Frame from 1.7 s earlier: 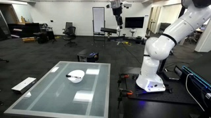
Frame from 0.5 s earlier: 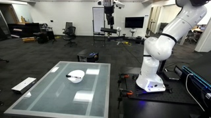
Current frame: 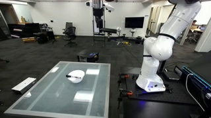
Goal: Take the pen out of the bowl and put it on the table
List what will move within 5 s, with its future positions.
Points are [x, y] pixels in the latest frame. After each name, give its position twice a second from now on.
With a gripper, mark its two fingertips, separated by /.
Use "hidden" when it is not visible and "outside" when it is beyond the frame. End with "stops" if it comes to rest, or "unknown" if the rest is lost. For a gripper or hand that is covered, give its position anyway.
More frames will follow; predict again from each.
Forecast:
gripper: [97, 28]/[100, 32] [84, 33]/[86, 38] [75, 41]/[76, 47] [74, 52]/[76, 58] [76, 62]/[79, 68] [79, 66]/[81, 72] [78, 66]/[80, 72] [76, 68]/[77, 74] [75, 70]/[76, 77] [74, 73]/[74, 77] [73, 74]/[73, 78]

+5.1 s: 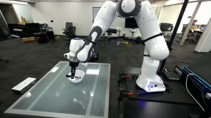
black and white marker pen: [74, 77] [73, 77] [73, 73] [73, 69] [70, 69] [68, 72] [64, 79] [63, 86] [62, 92] [62, 97] [62, 99]
gripper: [72, 75]/[72, 78] [72, 77]/[72, 78] [72, 74]/[72, 75] [71, 68]/[71, 69] [68, 69]/[68, 71] [66, 72]/[67, 74] [61, 80]/[62, 82] [61, 87]/[62, 88] [60, 94]/[61, 95] [61, 99]/[62, 100] [60, 98]/[63, 101]

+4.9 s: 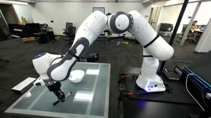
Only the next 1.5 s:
gripper: [60, 98]/[63, 101] [57, 93]/[63, 99] [57, 83]/[61, 90] [60, 76]/[65, 83]

